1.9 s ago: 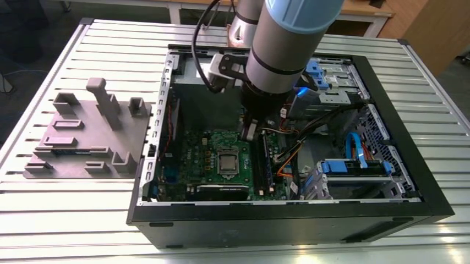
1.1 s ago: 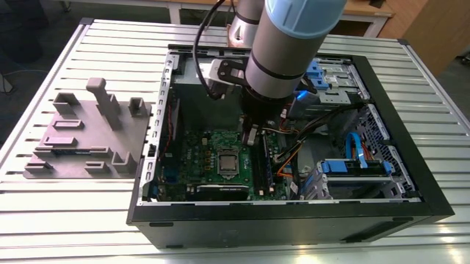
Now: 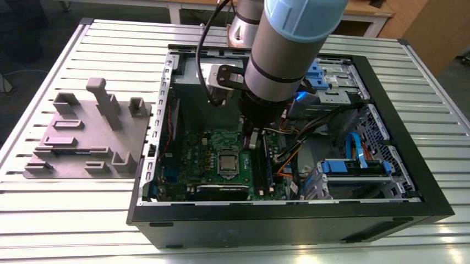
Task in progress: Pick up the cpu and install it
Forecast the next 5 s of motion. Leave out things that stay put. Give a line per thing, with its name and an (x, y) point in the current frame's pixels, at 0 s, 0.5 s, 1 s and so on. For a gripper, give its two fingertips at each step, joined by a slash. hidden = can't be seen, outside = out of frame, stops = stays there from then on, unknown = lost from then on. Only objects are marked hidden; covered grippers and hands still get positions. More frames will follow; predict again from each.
gripper: (246, 143)/(246, 143) (246, 143)/(246, 144) (246, 143)/(246, 144) (246, 144)/(246, 144) (247, 148)/(246, 148) (246, 151)/(246, 151) (246, 156)/(246, 156) (246, 157)/(246, 158) (246, 159)/(246, 159) (246, 161)/(246, 162) (245, 163)/(245, 163)

